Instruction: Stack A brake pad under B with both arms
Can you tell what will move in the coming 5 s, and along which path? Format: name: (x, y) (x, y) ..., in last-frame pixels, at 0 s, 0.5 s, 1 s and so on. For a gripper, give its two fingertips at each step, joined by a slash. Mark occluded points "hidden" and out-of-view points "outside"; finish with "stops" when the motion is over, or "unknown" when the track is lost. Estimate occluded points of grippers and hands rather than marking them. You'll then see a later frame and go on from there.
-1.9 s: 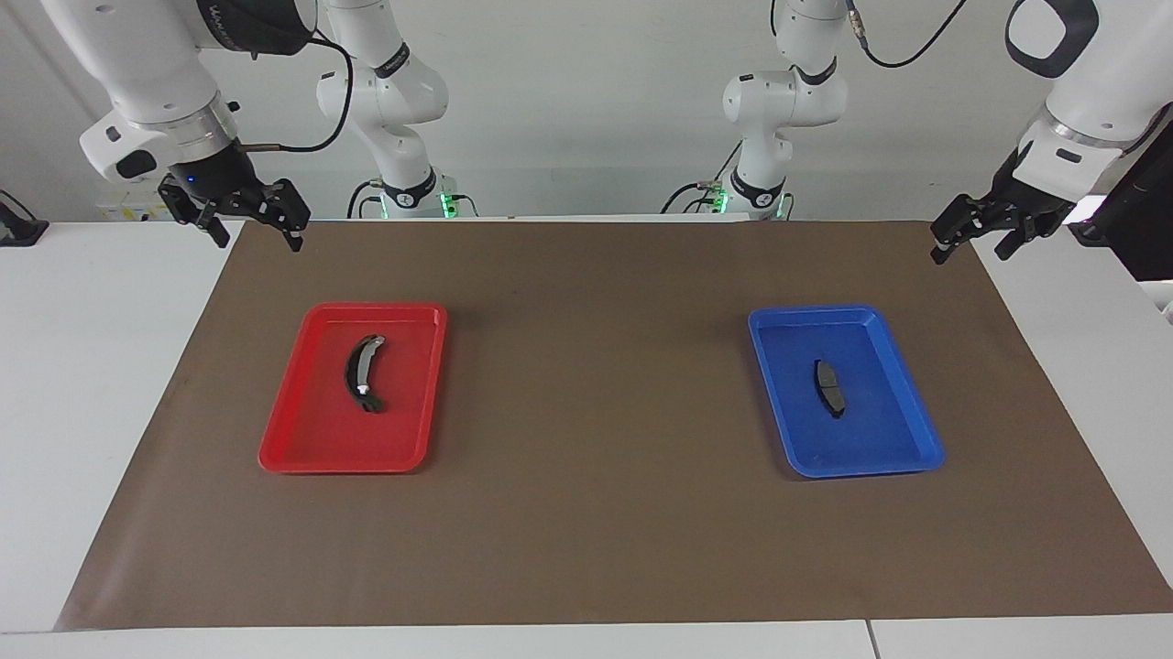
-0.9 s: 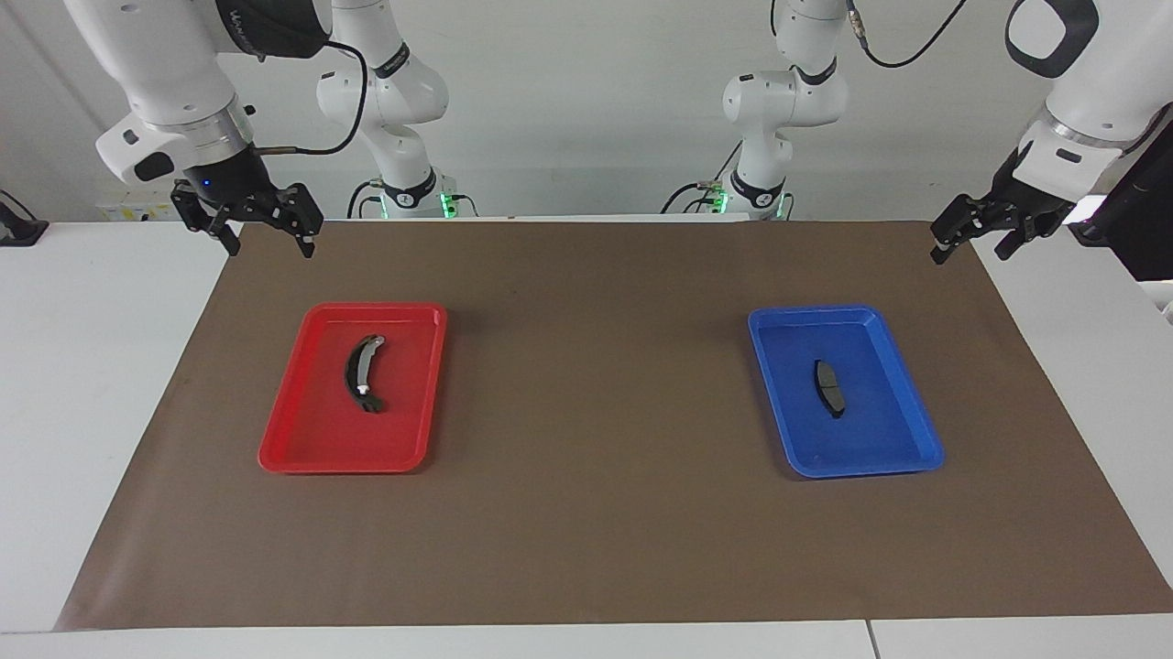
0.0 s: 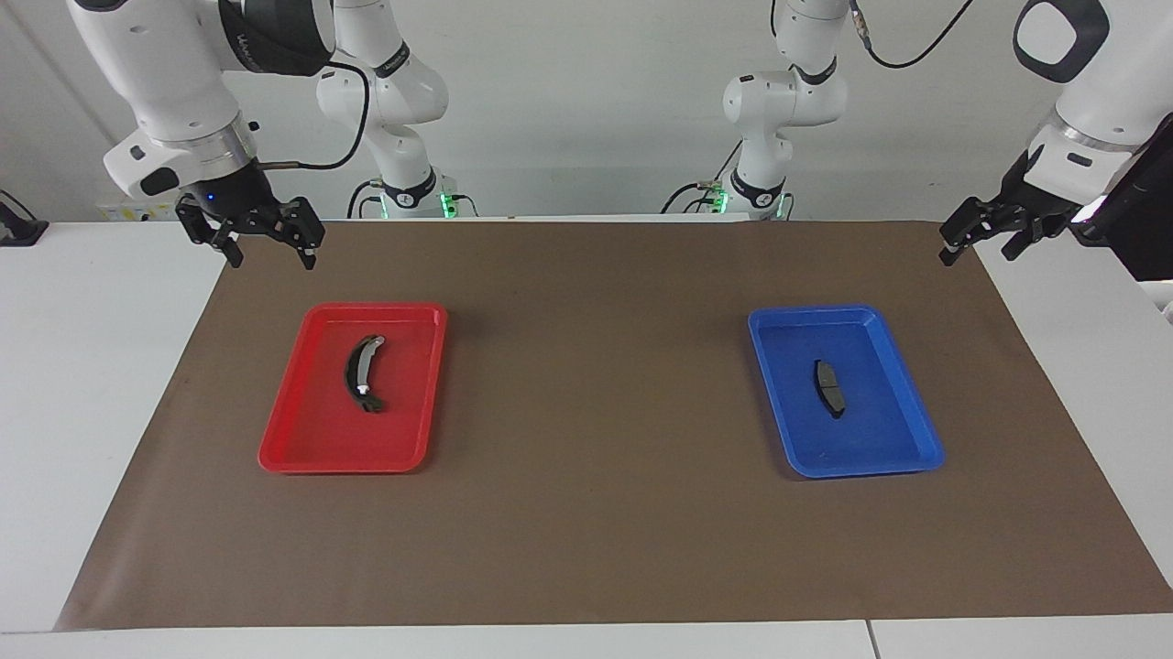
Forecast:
small dark brake pad: (828, 386) (828, 386) (828, 386) (828, 386) (829, 386) (831, 385) (776, 383) (686, 382) (639, 390) stops
curved grey brake shoe: (365, 373) (365, 373) (365, 373) (365, 373) (365, 373) (365, 373) (364, 373) (362, 372) (360, 370) (365, 370) (442, 371)
left gripper: (236, 267)/(310, 269) (238, 264)/(310, 267) (245, 269)/(317, 271) (293, 347)/(356, 344) (320, 377)/(375, 371) (323, 381)/(373, 375) (336, 384)/(368, 379) (347, 383)/(365, 379) (347, 381)/(364, 377) (352, 381)/(368, 377) (428, 381)/(444, 377)
right gripper: (948, 264)/(1010, 258) (904, 328)/(964, 324) (842, 379)/(899, 375) (819, 388)/(872, 385) (811, 391)/(857, 389) (821, 388)/(849, 386) (768, 383)/(789, 382) (676, 382)/(698, 380) (630, 390)/(652, 388) (632, 398)/(687, 394) (754, 377)/(814, 375)

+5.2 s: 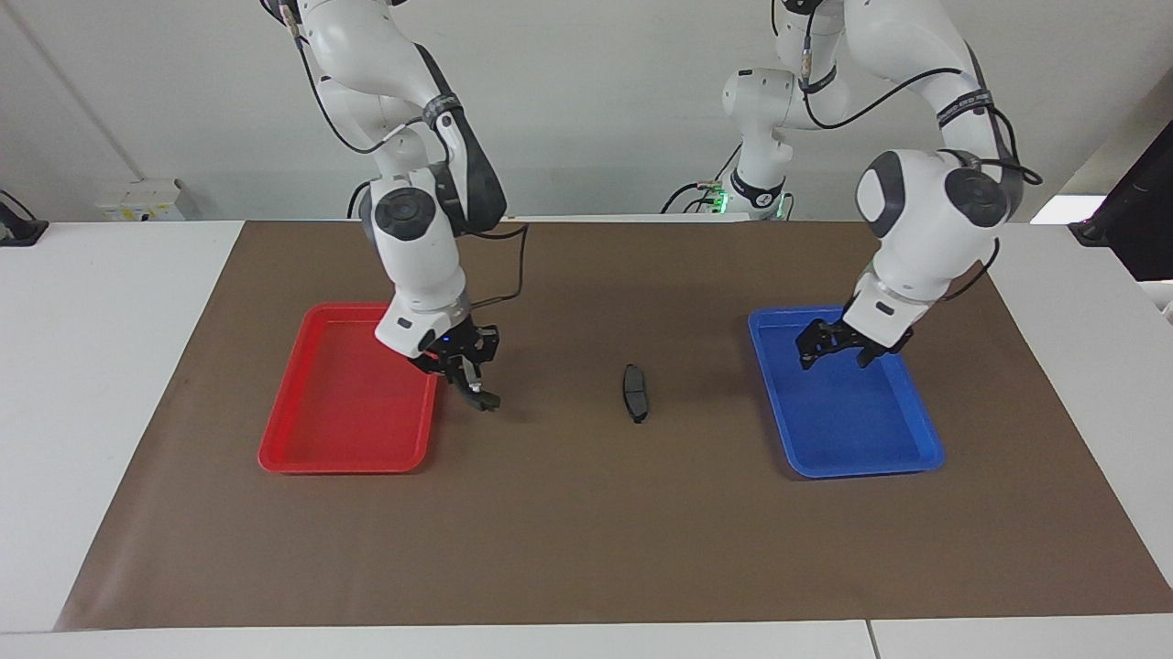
curved grey brake shoe: (475, 372) (570, 382) (611, 379) (623, 379) (629, 380) stops
left gripper: (460, 381)/(476, 377) (557, 390)/(574, 386) (598, 386)/(616, 383) (610, 386)/(629, 383) (618, 388)/(637, 385) (621, 390)/(640, 387) (621, 392)/(640, 388) (609, 393)/(637, 389) (573, 395)/(631, 393) (465, 367)/(526, 376) (356, 338)/(420, 358)
right gripper: (806, 368)/(863, 366) (891, 311)/(956, 314) (944, 260)/(1011, 264) (946, 256)/(1014, 260) (945, 252)/(1013, 257) (937, 241)/(1005, 246) (925, 235)/(993, 239) (924, 230)/(992, 233) (926, 232)/(993, 236) (930, 238)/(996, 238) (935, 243)/(999, 240)

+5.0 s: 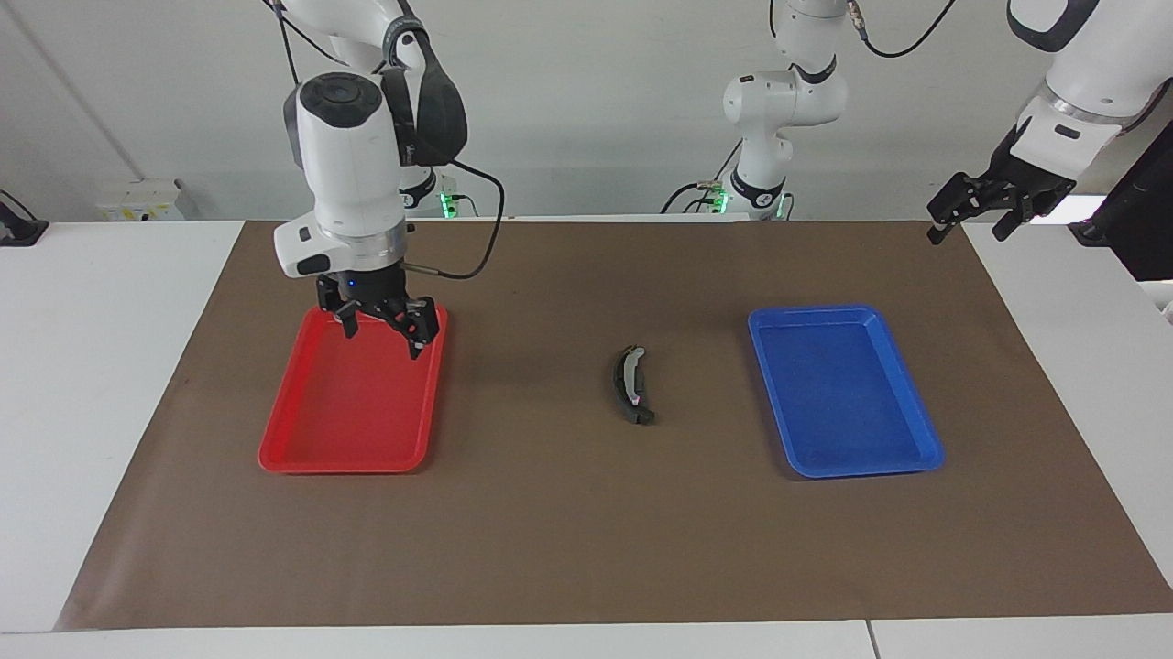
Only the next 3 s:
left gripper: (350, 337)/(414, 357) (268, 280)/(335, 299) (229, 249)/(299, 262) (235, 243)/(304, 253) stops

